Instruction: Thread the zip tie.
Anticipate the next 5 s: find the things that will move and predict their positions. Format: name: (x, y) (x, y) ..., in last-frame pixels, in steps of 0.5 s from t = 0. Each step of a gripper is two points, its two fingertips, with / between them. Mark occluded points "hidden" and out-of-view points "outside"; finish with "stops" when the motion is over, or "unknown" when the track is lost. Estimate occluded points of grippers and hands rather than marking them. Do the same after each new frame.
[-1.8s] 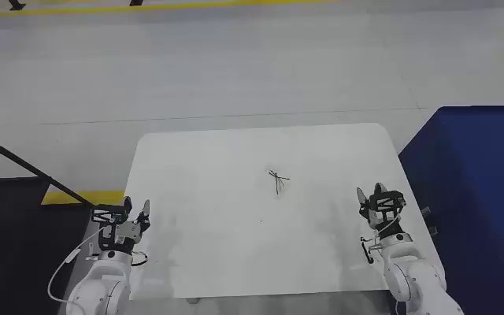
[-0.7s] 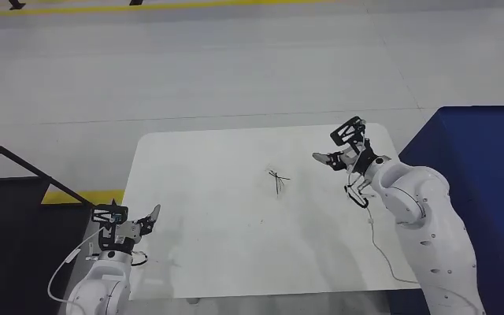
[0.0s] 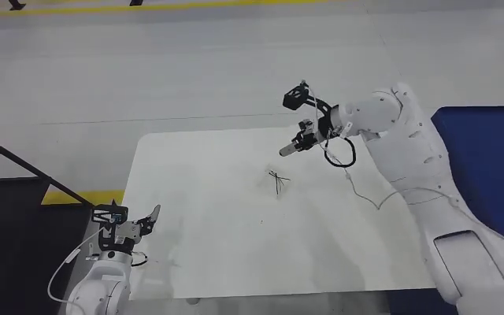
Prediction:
robot's right gripper: (281, 155)/(304, 132) (269, 161)/(292, 142) (247, 162)/(275, 173) (248, 168)/(280, 179) (271, 187)/(271, 187) (270, 188)/(286, 192) (273, 184)/(287, 184) (266, 177)/(267, 177) (275, 168)/(275, 168) (278, 182)/(278, 182) (277, 193)/(283, 188)

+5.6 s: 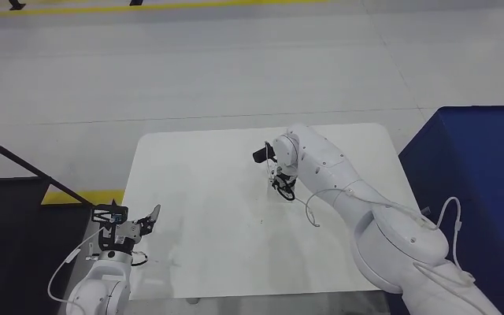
black zip tie: (282, 188) (282, 188) (283, 188) (283, 188) (283, 187) (279, 184) (274, 182) (275, 185) (274, 190) (262, 199) (262, 211)
robot's right gripper: (279, 193)/(284, 190) (279, 193)/(286, 189) (280, 192)/(288, 188) (282, 192)/(283, 192) (285, 192)/(286, 192) (278, 184)/(279, 184) (275, 184)/(276, 184) (275, 189)/(275, 189) (272, 189)/(272, 189) (262, 199)/(262, 199) (261, 201)/(261, 201)

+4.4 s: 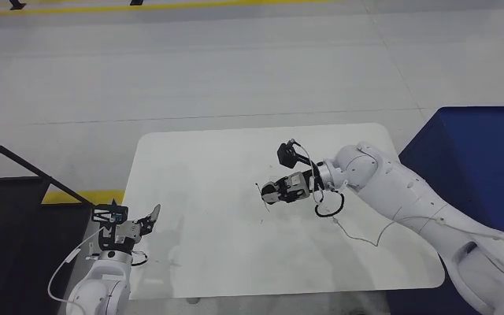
black zip tie: (262, 197) (262, 208) (262, 217) (256, 233) (250, 247) (249, 255) (249, 256) (249, 255) (247, 253) (243, 251) (239, 248)
robot's left gripper: (113, 200)/(163, 206) (113, 200)/(163, 206) (178, 224)/(207, 241) (204, 236)/(225, 258) (224, 232)/(223, 250) (239, 230)/(247, 246) (244, 233)/(250, 242) (243, 234)/(246, 240) (247, 237)/(247, 238) (239, 230)/(239, 230) (223, 228)/(222, 229)
robot's right gripper: (261, 200)/(261, 200) (262, 199)/(262, 199) (262, 220)/(262, 220) (256, 234)/(256, 234) (251, 250)/(251, 250) (247, 261)/(247, 260) (249, 258)/(249, 258) (250, 257)/(250, 257) (248, 258)/(248, 258) (254, 268)/(247, 244) (279, 223)/(253, 234)

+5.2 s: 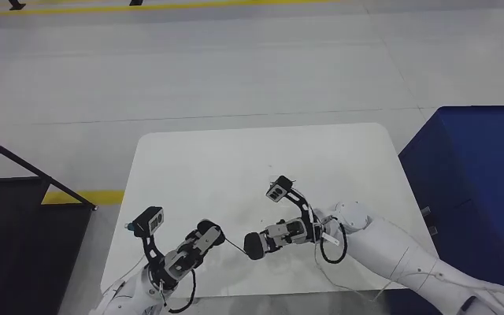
black zip tie: (237, 247) (238, 241) (237, 233) (237, 231) (238, 231) (235, 232) (234, 232) (238, 228) (242, 225) (249, 223) (249, 220)
robot's left gripper: (220, 227)/(220, 228) (234, 230)/(234, 231) (228, 224)/(228, 225) (230, 226)/(230, 227) (229, 224)/(229, 225) (226, 224)/(226, 225) (225, 225)/(225, 226) (227, 228)/(227, 228) (208, 204)/(203, 244) (223, 206)/(216, 208) (234, 225)/(200, 191)
robot's right gripper: (270, 232)/(246, 250) (272, 220)/(241, 256) (251, 231)/(239, 246) (244, 231)/(238, 240) (240, 233)/(240, 233) (236, 233)/(236, 234) (243, 226)/(232, 242) (237, 235)/(237, 235) (241, 234)/(240, 234) (251, 224)/(250, 224) (250, 222)/(250, 222)

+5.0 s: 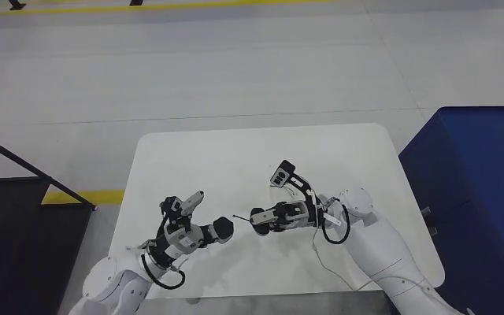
black zip tie: (249, 220) (253, 224) (253, 225) (253, 222) (255, 223) (254, 221) (245, 252) (233, 290) hidden hidden hidden
robot's left gripper: (234, 225)/(200, 191) (241, 227)/(233, 208) (244, 220)/(242, 213) (244, 214)/(244, 213) (252, 217)/(252, 217) (252, 216)/(252, 216) (253, 218)/(253, 218) (254, 226)/(251, 215) (237, 208)/(236, 206) (240, 222)/(220, 198) (240, 224)/(218, 197)
robot's right gripper: (250, 222)/(250, 222) (254, 226)/(254, 226) (254, 225)/(254, 226) (256, 221)/(256, 224) (271, 203)/(258, 234) (260, 214)/(255, 226) (257, 220)/(257, 221) (257, 222)/(257, 223) (264, 211)/(260, 216) (324, 143)/(289, 174) (308, 139)/(285, 166)

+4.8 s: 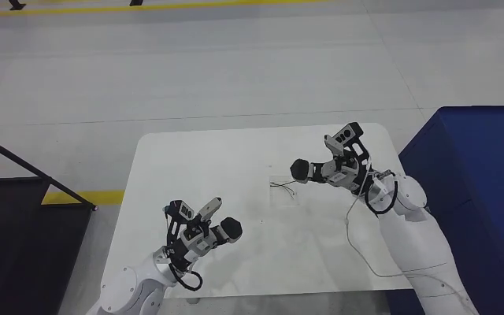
robot's right gripper: (328, 137)/(291, 169) (281, 135)/(292, 147) (258, 175)/(284, 151) (272, 184)/(291, 150) (284, 210)/(289, 181) (286, 194)/(286, 182) (283, 185)/(283, 184) (286, 186)/(286, 185) (287, 189)/(285, 183) stops

